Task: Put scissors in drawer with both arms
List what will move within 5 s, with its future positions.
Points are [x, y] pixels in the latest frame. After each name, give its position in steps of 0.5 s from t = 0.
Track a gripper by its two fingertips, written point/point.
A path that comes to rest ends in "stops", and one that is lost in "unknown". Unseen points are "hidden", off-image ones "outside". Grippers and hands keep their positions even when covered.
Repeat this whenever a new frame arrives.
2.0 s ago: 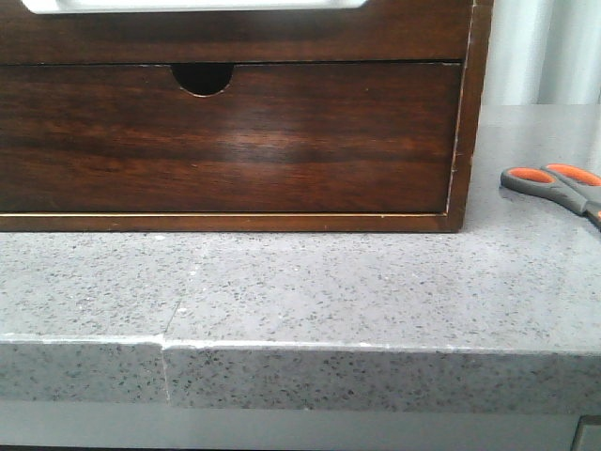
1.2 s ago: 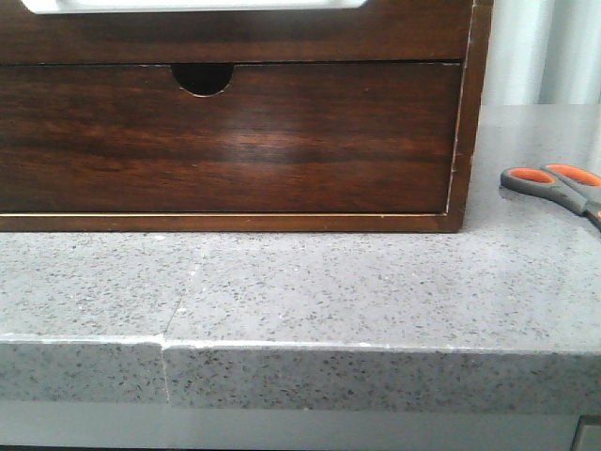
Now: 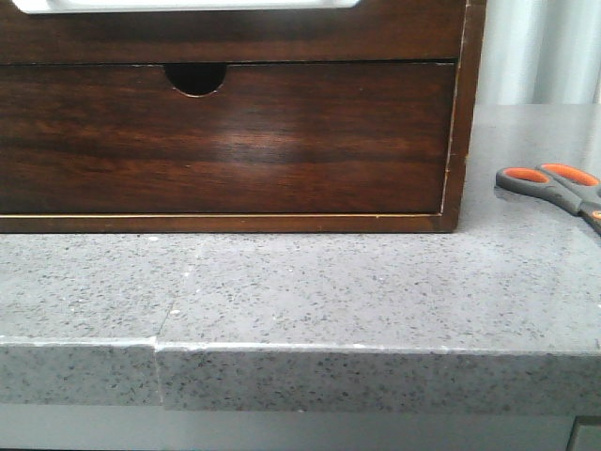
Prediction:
gray and orange scissors: [567, 193] [576, 193] [576, 193] [577, 193] [578, 193] [569, 193] [560, 194] [550, 195] [567, 194] [583, 193] [590, 193]
wooden drawer with white handle: [221, 23] [221, 23] [221, 23] [221, 23] [221, 23] [222, 25] [224, 27] [225, 28] [241, 32] [257, 36] [262, 38]
left gripper: outside [31, 69]/[19, 63] [124, 75]/[108, 62] [118, 40]/[108, 31] [113, 5]/[108, 0] outside outside outside outside outside outside

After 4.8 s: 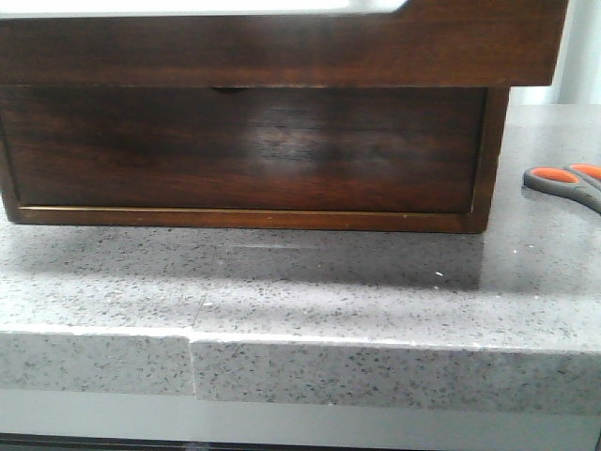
gray and orange scissors: [590, 193] [590, 193] [582, 190] [592, 119] hidden hidden hidden hidden hidden hidden hidden
wooden drawer with white handle: [263, 38] [261, 38] [258, 38] [260, 38] [251, 38] stops

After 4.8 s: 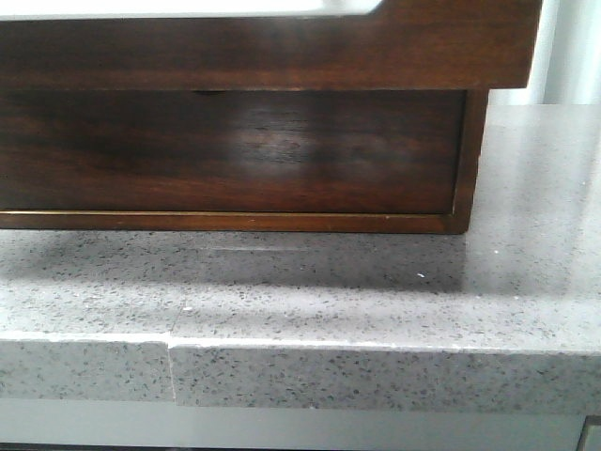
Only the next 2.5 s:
wooden drawer with white handle: [244, 39] [252, 39] [260, 39] [261, 39] [251, 39] [242, 39]

